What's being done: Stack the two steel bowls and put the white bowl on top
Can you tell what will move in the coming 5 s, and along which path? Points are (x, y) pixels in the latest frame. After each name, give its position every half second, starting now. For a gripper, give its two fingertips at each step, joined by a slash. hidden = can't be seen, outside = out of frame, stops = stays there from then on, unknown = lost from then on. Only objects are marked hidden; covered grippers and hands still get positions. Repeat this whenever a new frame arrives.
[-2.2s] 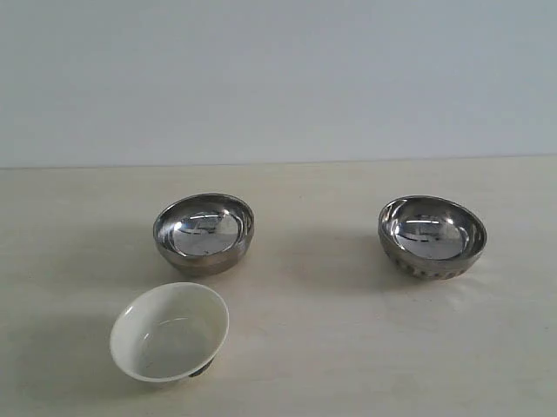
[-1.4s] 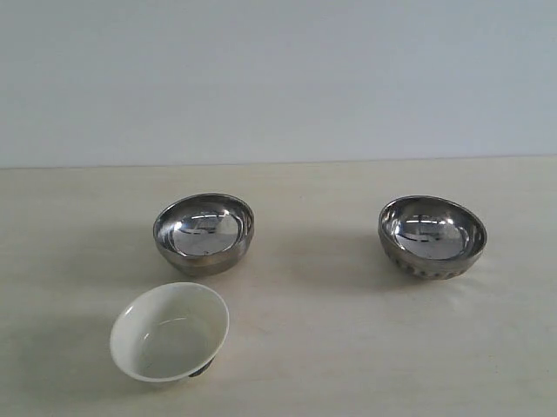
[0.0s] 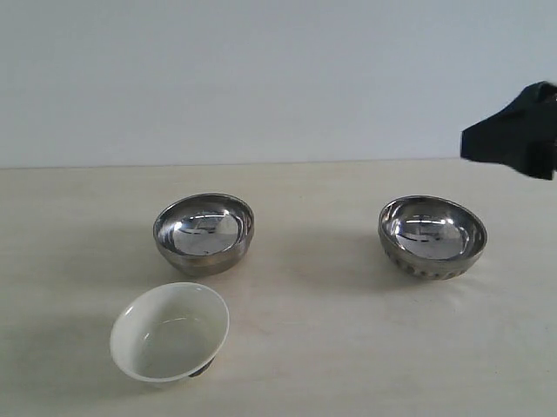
smooth steel bowl: (204, 235) (204, 235) (204, 235) (204, 235) (205, 233) (185, 185) (225, 178) (292, 258) (324, 317) (330, 329) (325, 331)
robot's right gripper: (459, 142)/(545, 152) (279, 166)/(359, 168) (215, 205)/(285, 211) (209, 224)/(272, 233) (248, 240)/(250, 240) (231, 174)/(232, 175) (267, 158)/(269, 158) (343, 246)/(344, 246) (367, 294)/(368, 294) (375, 305)/(376, 305) (373, 314)/(374, 314)

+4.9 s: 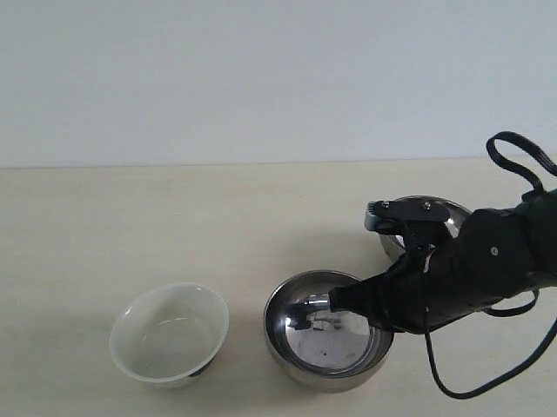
smooth steel bowl: (328, 331) (314, 333) (310, 336) stops
dimpled steel bowl: (432, 237) (432, 237) (432, 237) (432, 237) (432, 237) (432, 237) (432, 237) (432, 238) (434, 245) (440, 240) (412, 242)
robot's right gripper: (374, 317)/(375, 317) (355, 315)/(356, 315) (355, 317)/(356, 317) (354, 321)/(360, 320) (317, 263)/(361, 260) (417, 193)/(464, 199) (478, 208)/(526, 218) (461, 243)/(504, 253) (470, 257)/(489, 261) (484, 251)/(486, 252) (460, 225)/(462, 225)

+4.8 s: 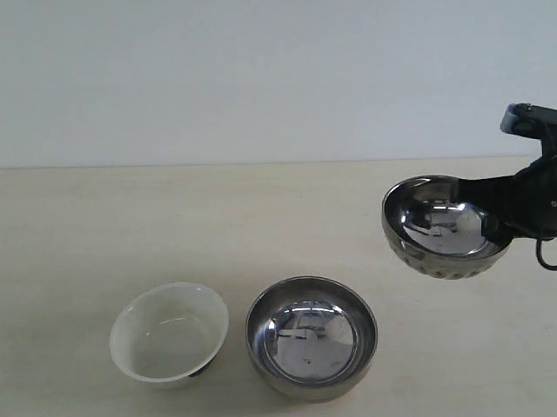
dimpled steel bowl: (446, 227) (366, 263) (312, 288) (295, 305) (299, 314) (300, 317) (302, 323) (304, 326) (307, 323) (310, 321) (311, 320)
robot's right gripper: (489, 225)/(492, 225) (391, 255)/(393, 255) (355, 272)/(357, 271) (334, 289)/(336, 289) (337, 295)/(339, 294) (337, 292)/(339, 292) (320, 292)/(353, 282) (325, 253)/(341, 248) (356, 294)/(356, 294) (359, 286)/(359, 286) (284, 349)/(284, 349)

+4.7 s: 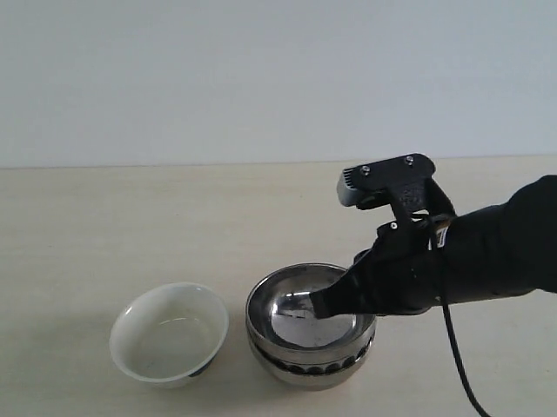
robot's right gripper: (345, 285)/(345, 285) (284, 363)/(284, 363) (282, 363)/(282, 363) (278, 355)/(278, 355) (281, 365)/(281, 365) (306, 301)/(306, 301) (369, 343)/(369, 343) (344, 285)/(344, 285) (332, 303)/(332, 303) (306, 329)/(306, 329) (302, 324)/(302, 324)

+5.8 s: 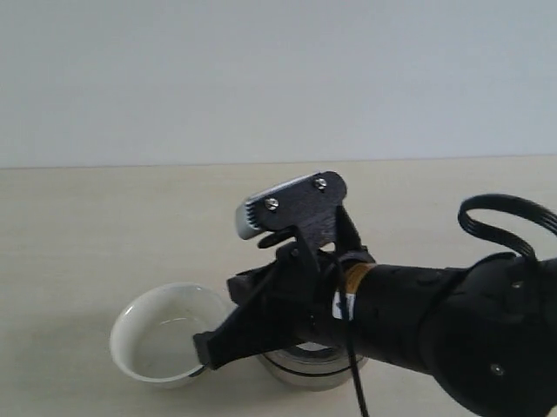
white bowl: (170, 334) hidden hidden (177, 330) (182, 308) (190, 271) (279, 285) (304, 299) (307, 307) (308, 311) (310, 312)
robot's right gripper: (226, 288)/(228, 287) (105, 401)/(155, 343) (86, 403)/(128, 350) (117, 407)/(155, 360) (122, 354)/(122, 353) (123, 316)/(124, 316) (246, 320)/(247, 319) (254, 336)/(255, 336) (258, 344)/(258, 343) (251, 360)/(277, 318) (225, 307)/(226, 307)

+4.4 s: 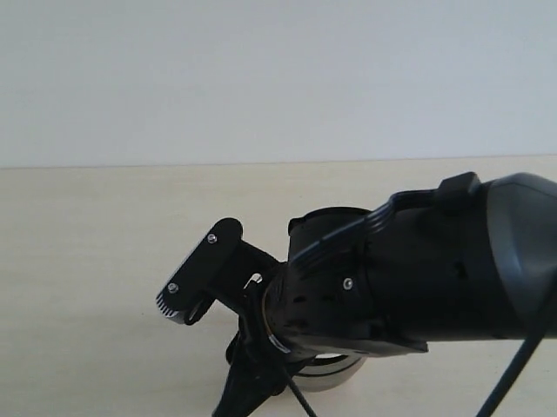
white bowl: (308, 310) (310, 312) (313, 312) (318, 311) stops
robot's right gripper: (248, 362)/(273, 321) (238, 303)/(239, 302) (230, 338)/(230, 338) (240, 319)/(240, 319) (253, 323)/(253, 323) (260, 325)/(260, 324) (265, 321)/(265, 321) (258, 322)/(258, 321) (276, 331)/(276, 331) (270, 332)/(270, 332) (288, 327)/(288, 326)

